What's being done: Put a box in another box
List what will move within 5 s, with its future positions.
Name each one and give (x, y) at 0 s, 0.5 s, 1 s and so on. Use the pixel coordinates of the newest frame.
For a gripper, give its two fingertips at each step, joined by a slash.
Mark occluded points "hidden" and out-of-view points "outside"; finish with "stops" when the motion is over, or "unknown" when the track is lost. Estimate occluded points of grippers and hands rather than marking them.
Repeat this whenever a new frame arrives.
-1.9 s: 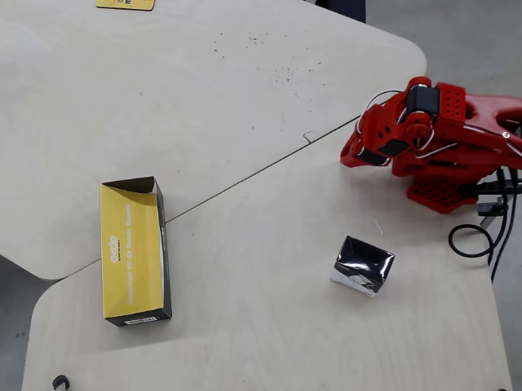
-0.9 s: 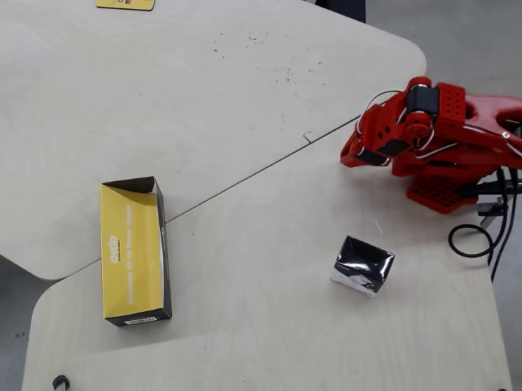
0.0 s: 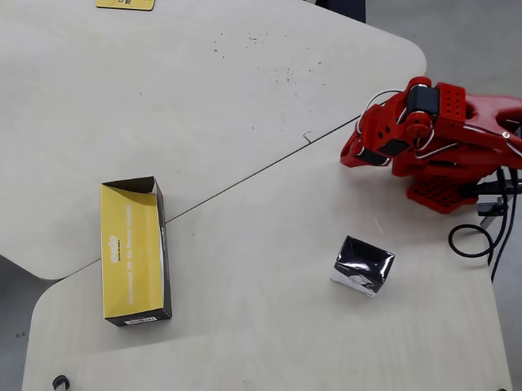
gripper: (342, 160)/(342, 160) (342, 160)/(342, 160) (342, 160)/(342, 160) (342, 161)/(342, 161) (296, 112)/(289, 121) (292, 82)/(258, 97) (331, 148)/(306, 181) (348, 184)/(327, 233) (361, 213)/(342, 263) (365, 232)/(344, 282) (362, 245)/(346, 281)

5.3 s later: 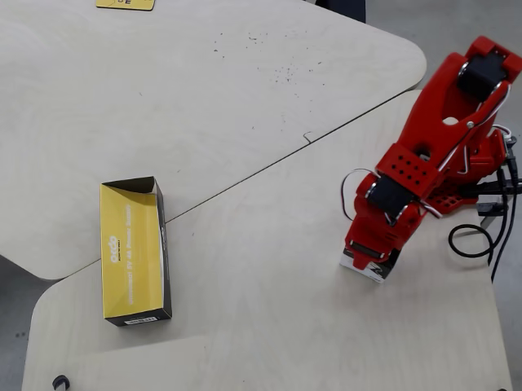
small black and white box: (371, 254) (311, 227) (216, 214) (155, 217) (141, 248) (138, 271) stops
gripper: (370, 240)/(360, 263) (311, 206)/(293, 223) (219, 207)/(195, 213) (164, 213)/(139, 213) (150, 244)/(126, 246) (147, 252)/(116, 259) (172, 232)/(133, 253) (277, 200)/(267, 231) (325, 195)/(325, 196) (341, 196)/(341, 196) (342, 197)/(342, 197)

